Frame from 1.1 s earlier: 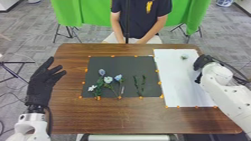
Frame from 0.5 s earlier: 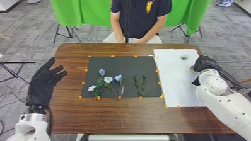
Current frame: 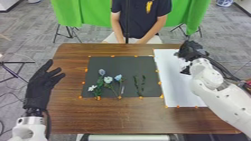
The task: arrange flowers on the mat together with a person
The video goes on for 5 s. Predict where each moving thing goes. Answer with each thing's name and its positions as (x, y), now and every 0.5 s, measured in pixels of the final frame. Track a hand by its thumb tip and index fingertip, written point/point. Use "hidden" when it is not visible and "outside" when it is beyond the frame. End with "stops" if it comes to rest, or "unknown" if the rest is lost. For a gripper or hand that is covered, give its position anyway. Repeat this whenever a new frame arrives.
dark blue flower head: (178, 54) (142, 52) (138, 70) (139, 72) stops
pale blue flower head: hidden (184, 57) (184, 57) (184, 57) (184, 57) (184, 57) (184, 57) hidden (184, 57) (176, 57) (157, 78)
right robot hand: (180, 56)/(178, 53) (144, 54)/(142, 52) (140, 71)/(138, 68) (141, 73)/(138, 70) (141, 73)/(137, 69) (140, 71)/(136, 64) (162, 56)/(159, 44) (171, 63)/(177, 44) (171, 74)/(179, 53) (170, 77)/(179, 56) (169, 76)/(178, 56)
human hand on the left: outside outside outside outside outside outside outside outside (158, 30)/(160, 33) (168, 52)/(172, 53) (154, 77)/(157, 80)

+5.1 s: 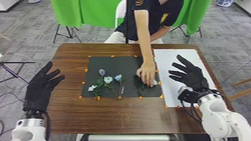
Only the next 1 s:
human hand on the left: (150, 81)/(152, 86) (166, 31)/(169, 36) outside

